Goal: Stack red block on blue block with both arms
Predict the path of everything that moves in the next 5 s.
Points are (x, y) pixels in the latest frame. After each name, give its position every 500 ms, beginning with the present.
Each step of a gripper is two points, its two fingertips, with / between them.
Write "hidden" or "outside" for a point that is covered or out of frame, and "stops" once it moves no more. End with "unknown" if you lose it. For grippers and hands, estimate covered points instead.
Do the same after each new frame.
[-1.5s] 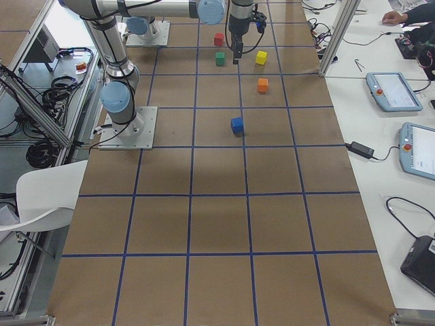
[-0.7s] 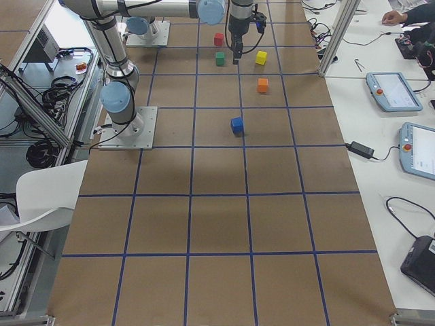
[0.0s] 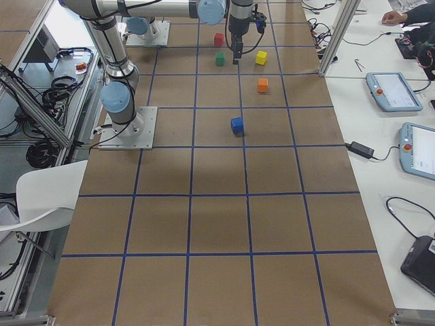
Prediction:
red block: (219, 39) (219, 39) (219, 39) (219, 39) (226, 37) (232, 44) (236, 57) (239, 66) (240, 71) stops
robot's left gripper: (227, 11)/(225, 21) (227, 23)/(224, 33) (221, 31)/(218, 41) (220, 36)/(218, 43) (227, 34)/(226, 39) (238, 41)/(239, 46) (238, 57)/(240, 63) (240, 67)/(241, 73) (242, 58)/(243, 67) (247, 22)/(247, 31) outside/(242, 1)

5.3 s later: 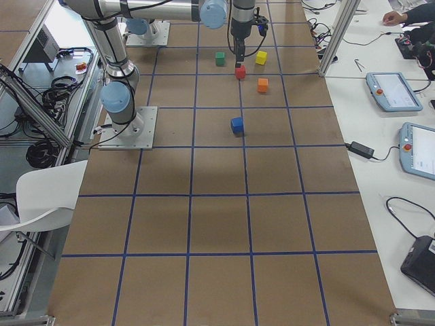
red block: (240, 71) (240, 71) (240, 71) (240, 71) (240, 71) (240, 71) (241, 71) (244, 70) (246, 68) (246, 77) (244, 92)
robot's right gripper: (236, 55)/(237, 68) (244, 59)/(246, 72) (249, 57)/(252, 69) (244, 57)/(248, 68) (244, 60)/(248, 72) (239, 64)/(243, 76) (237, 64)/(241, 76) (238, 68)/(240, 75) (243, 65)/(245, 71) (244, 72)/(245, 80) (240, 90)/(242, 98)

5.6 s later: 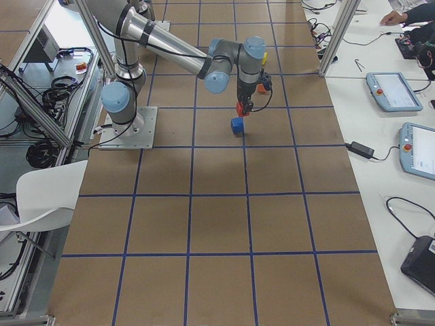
red block: (243, 109) (240, 112) (238, 116) stops
robot's right gripper: (241, 107)/(244, 115) (238, 113)/(241, 121) (237, 112)/(240, 121) (236, 113)/(239, 122) (234, 114)/(237, 123) (234, 114)/(237, 123) (235, 115)/(238, 123) (235, 115)/(238, 123) (235, 115)/(238, 124) (234, 113)/(238, 125) (239, 107)/(244, 121)

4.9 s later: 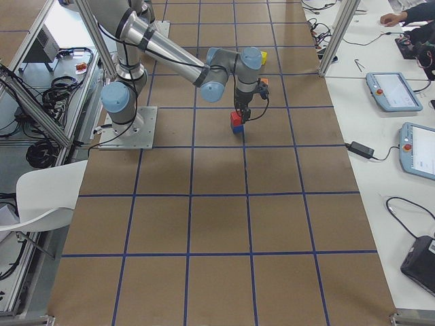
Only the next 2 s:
robot's right gripper: (237, 110)/(242, 124) (242, 88)/(246, 103) (239, 61)/(243, 74) (237, 55)/(239, 68) (236, 50)/(237, 64)

